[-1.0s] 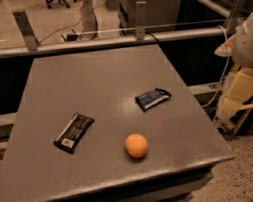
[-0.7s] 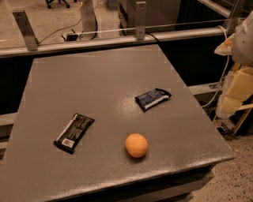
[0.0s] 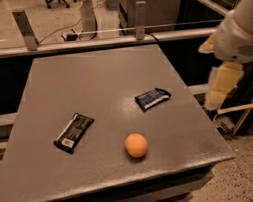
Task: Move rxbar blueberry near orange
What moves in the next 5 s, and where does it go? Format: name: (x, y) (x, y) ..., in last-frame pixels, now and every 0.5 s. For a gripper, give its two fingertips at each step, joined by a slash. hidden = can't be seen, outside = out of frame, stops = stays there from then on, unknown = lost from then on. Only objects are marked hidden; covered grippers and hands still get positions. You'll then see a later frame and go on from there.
blue rxbar blueberry snack bar: (153, 99) (153, 99) (153, 99) (153, 99) (153, 99) (153, 99) (152, 98) (151, 97) (155, 92) (160, 92) (165, 99)
robot gripper with yellow fingers: (199, 50)/(210, 109) (162, 54)/(181, 99) (147, 58)/(170, 98) (144, 64)/(167, 101) (145, 73)/(166, 106) (147, 82)/(164, 110) (148, 86)/(162, 109) (149, 87)/(158, 103) (152, 82)/(161, 98) (157, 82)/(168, 99) (162, 87)/(173, 105)

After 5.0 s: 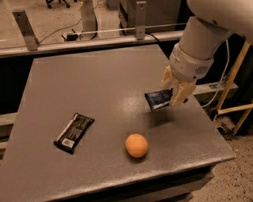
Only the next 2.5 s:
blue rxbar blueberry snack bar: (165, 99) (170, 118) (175, 138) (173, 137) (174, 142) (174, 142)
robot gripper with yellow fingers: (162, 87)/(173, 105) (167, 106)/(178, 125) (170, 125)/(183, 145) (169, 124)/(181, 144) (170, 126)/(183, 148) (166, 110)/(201, 152)

